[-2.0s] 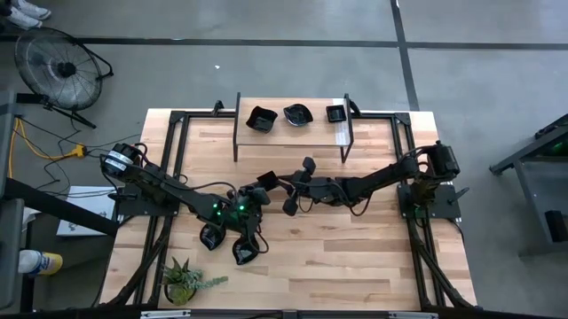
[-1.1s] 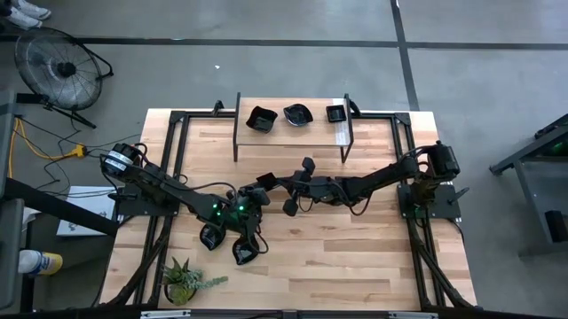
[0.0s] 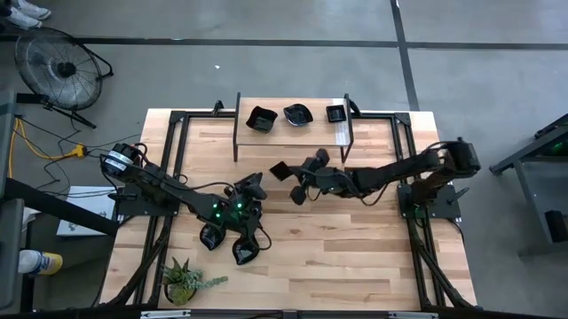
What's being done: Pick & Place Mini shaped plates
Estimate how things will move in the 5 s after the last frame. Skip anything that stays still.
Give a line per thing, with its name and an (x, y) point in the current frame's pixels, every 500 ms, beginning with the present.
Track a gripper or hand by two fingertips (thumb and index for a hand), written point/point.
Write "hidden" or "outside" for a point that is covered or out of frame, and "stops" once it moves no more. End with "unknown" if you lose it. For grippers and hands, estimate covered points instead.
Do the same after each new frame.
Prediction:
small square black dish: (281, 171) (316, 135) (335, 114) (339, 108) (336, 110) stops
robot's left gripper: (261, 173)/(256, 173) (249, 167)/(245, 170) (246, 165)/(244, 170) (251, 173)/(250, 181) (250, 169)/(249, 177) (251, 171)/(249, 179) stops
robot's right gripper: (287, 168)/(287, 168) (323, 134)/(323, 134) (344, 110)/(344, 110) (347, 106)/(347, 106) (343, 108)/(343, 108) (345, 108)/(345, 108) (341, 111)/(341, 111) (341, 110)/(342, 110) (338, 111)/(343, 111) (350, 108)/(355, 106) (353, 125)/(358, 122)

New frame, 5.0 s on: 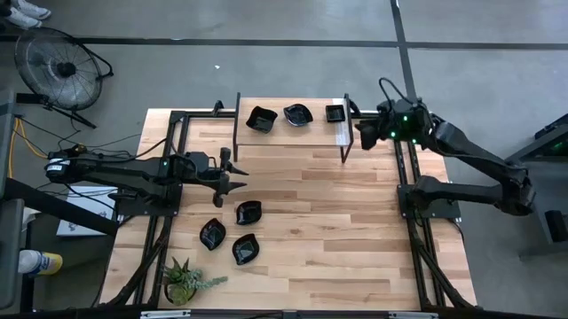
robot's left gripper: (248, 174)/(247, 182) (244, 186)/(242, 195) (239, 204)/(237, 213) (238, 204)/(238, 212) (236, 202)/(239, 209) (236, 203)/(238, 210) (240, 205)/(242, 213) (243, 218)/(238, 223) (239, 211)/(234, 214) (243, 215)/(237, 218) (246, 214)/(241, 217)
robot's right gripper: (353, 125)/(358, 122) (346, 145)/(351, 140) (335, 168)/(339, 162) (326, 187)/(330, 180) (328, 191)/(332, 184) (325, 195)/(329, 188) (320, 202)/(323, 195) stops

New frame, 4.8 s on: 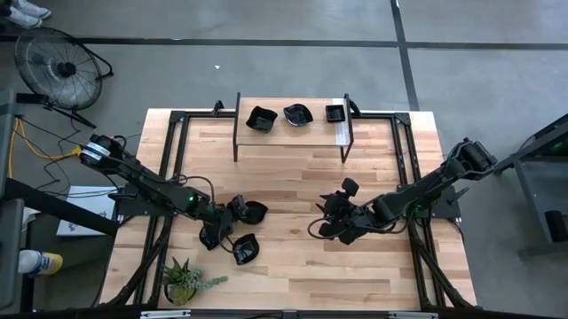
leaf-shaped black dish: (253, 213) (254, 212) (255, 212) (263, 210) (270, 202) (277, 192) (284, 183) (283, 173) (281, 165) stops
robot's left gripper: (246, 214)/(240, 217) (245, 216)/(242, 218) (246, 217)/(245, 217) (251, 216)/(251, 216) (264, 203)/(264, 203) (268, 200)/(268, 200) (275, 190)/(275, 190) (276, 178)/(276, 178) (272, 173)/(272, 173) stops
robot's right gripper: (316, 204)/(319, 197) (316, 204)/(319, 197) (316, 204)/(319, 197) (314, 206)/(318, 199) (307, 217)/(307, 209) (298, 218)/(297, 211) (294, 205)/(295, 198) (295, 188)/(300, 182) (294, 177)/(298, 171) (288, 170)/(292, 165) (289, 168)/(293, 162)

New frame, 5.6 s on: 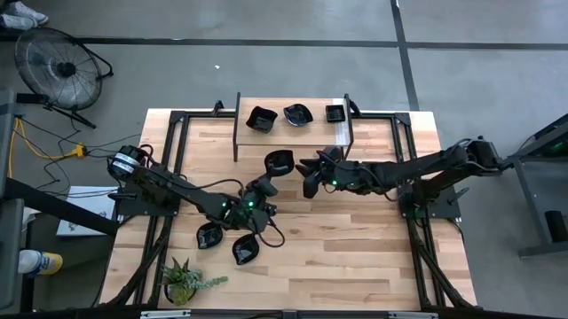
leaf-shaped black dish: (279, 163) (280, 164) (281, 164) (282, 165) (282, 166) (283, 168) (285, 169) (291, 155) (298, 137) (305, 119) (303, 112)
robot's left gripper: (271, 171)/(271, 171) (273, 172)/(273, 172) (273, 173)/(273, 173) (273, 173)/(273, 173) (274, 173)/(274, 173) (278, 178)/(278, 178) (284, 182)/(281, 183) (278, 179)/(273, 180) (274, 184)/(268, 185) (280, 182)/(274, 187) (277, 185)/(271, 191)
robot's right gripper: (295, 165)/(299, 161) (292, 166)/(298, 160) (291, 164)/(296, 159) (293, 162)/(295, 160) (294, 160)/(294, 160) (294, 161)/(294, 161) (293, 162)/(293, 162) (297, 155)/(297, 155) (312, 127)/(312, 127) (314, 105)/(314, 105) (303, 99)/(303, 99)

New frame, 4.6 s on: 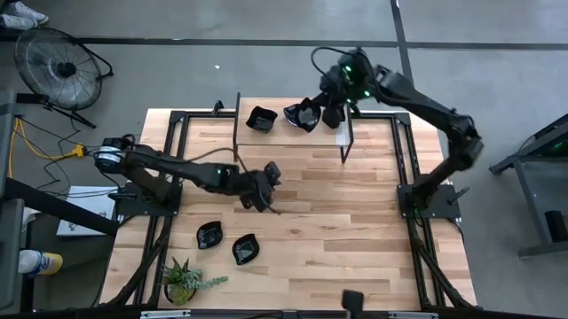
hand on the right: outside (354, 295)/(358, 284) (349, 289)/(353, 279) (344, 285)/(348, 274) (337, 282)/(343, 270) (335, 281)/(342, 269) (335, 281)/(342, 269) outside outside outside outside
robot's left gripper: (280, 181)/(275, 187) (275, 186)/(270, 192) (273, 190)/(268, 197) (277, 188)/(272, 195) (277, 188)/(272, 194) (277, 187)/(272, 194) (277, 188)/(272, 194) (277, 188)/(272, 194) (276, 188)/(272, 195) (271, 188)/(267, 196) (250, 187)/(247, 195)
robot's right gripper: (311, 102)/(311, 102) (302, 98)/(302, 98) (301, 94)/(301, 94) (298, 98)/(298, 98) (296, 100)/(296, 100) (295, 100)/(295, 100) (295, 101)/(295, 101) (297, 101)/(296, 99) (297, 100)/(296, 97) (303, 137)/(302, 134) (295, 206)/(294, 205)

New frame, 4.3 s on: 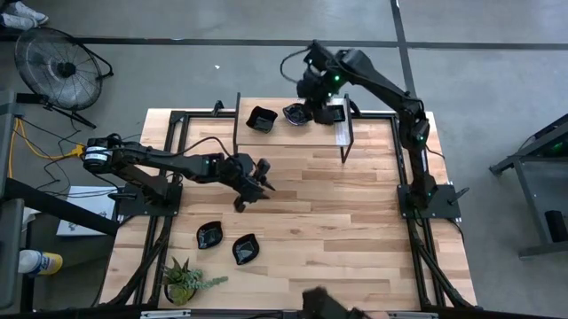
robot's left gripper: (275, 189)/(271, 196) (258, 184)/(254, 192) (241, 200)/(239, 209) (236, 198)/(236, 207) stops
robot's right gripper: (302, 114)/(302, 111) (295, 177)/(294, 175) (293, 229)/(292, 229) (270, 246)/(269, 246) (267, 251)/(261, 248) (262, 249)/(256, 245) (261, 253)/(254, 249) (261, 253)/(254, 249) (259, 253)/(252, 249) (258, 251)/(252, 248) (255, 248)/(254, 247)

